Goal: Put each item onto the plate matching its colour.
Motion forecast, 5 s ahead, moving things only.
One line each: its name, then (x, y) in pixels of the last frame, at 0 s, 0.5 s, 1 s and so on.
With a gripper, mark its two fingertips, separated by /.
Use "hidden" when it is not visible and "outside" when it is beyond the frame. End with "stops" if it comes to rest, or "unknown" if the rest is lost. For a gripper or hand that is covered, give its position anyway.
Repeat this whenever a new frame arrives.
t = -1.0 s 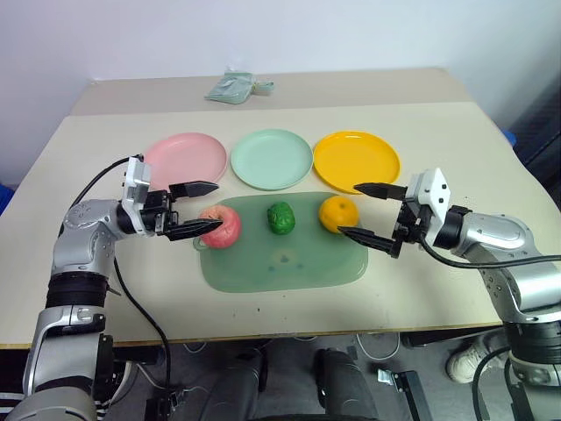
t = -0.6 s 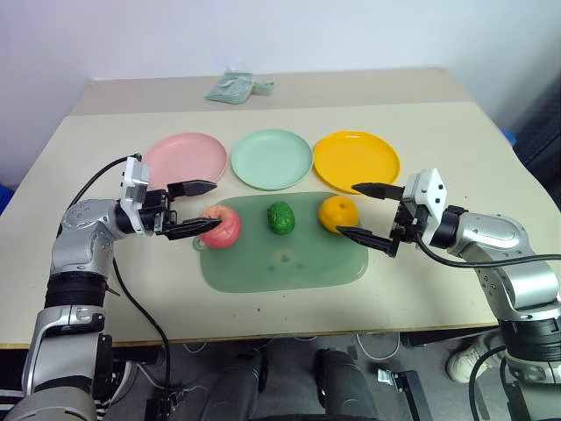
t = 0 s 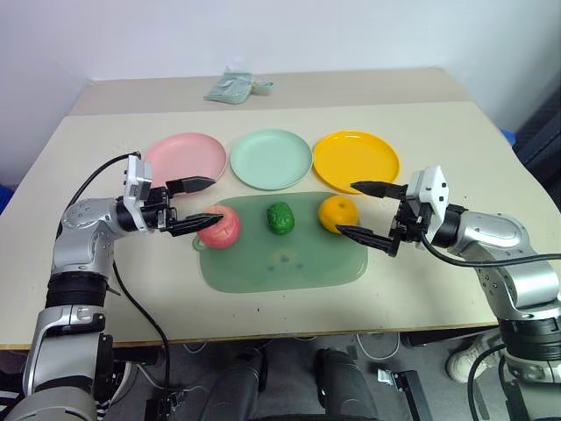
red apple: (219, 226) (219, 226) (220, 223) (191, 167) (178, 144) (175, 141) (174, 139) (174, 139) (174, 139) (174, 139) (163, 141)
bumpy green lime: (281, 218) (281, 218) (281, 218) (281, 218) (281, 218) (279, 218) (274, 202) (265, 163) (250, 132) (262, 170) (245, 161)
left gripper: (224, 216)/(216, 181) (232, 223)/(222, 196) (236, 228)/(226, 199) (206, 160)/(182, 148) (212, 154)/(187, 143) (252, 204)/(241, 177) (270, 207)/(261, 174) (269, 164)/(253, 141) (260, 130)/(239, 118) (274, 146)/(247, 138) (274, 197)/(264, 170)
right gripper: (335, 226)/(350, 185) (333, 245)/(342, 201) (334, 246)/(343, 201) (324, 217)/(340, 173) (318, 193)/(339, 152) (323, 208)/(339, 167) (330, 216)/(345, 174) (334, 188)/(356, 150) (335, 164)/(362, 129) (327, 175)/(352, 140) (325, 212)/(346, 184)

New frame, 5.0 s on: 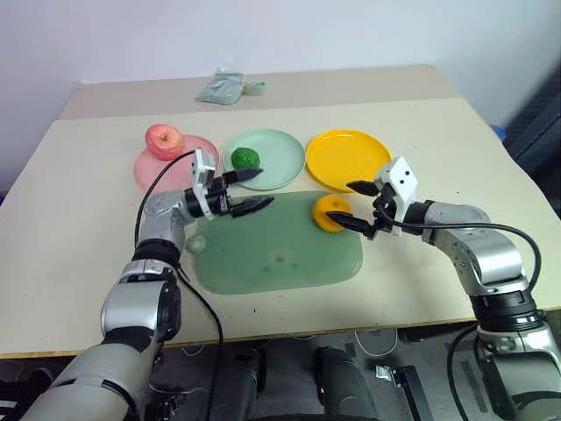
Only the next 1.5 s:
orange fruit: (332, 213) (339, 193) (346, 172) (350, 158)
left gripper: (274, 197)/(264, 170) (268, 199)/(256, 171) (261, 201)/(248, 171) (253, 202)/(239, 173)
right gripper: (325, 212)/(346, 184) (328, 194)/(351, 171) (330, 176)/(355, 159) (331, 162)/(359, 148)

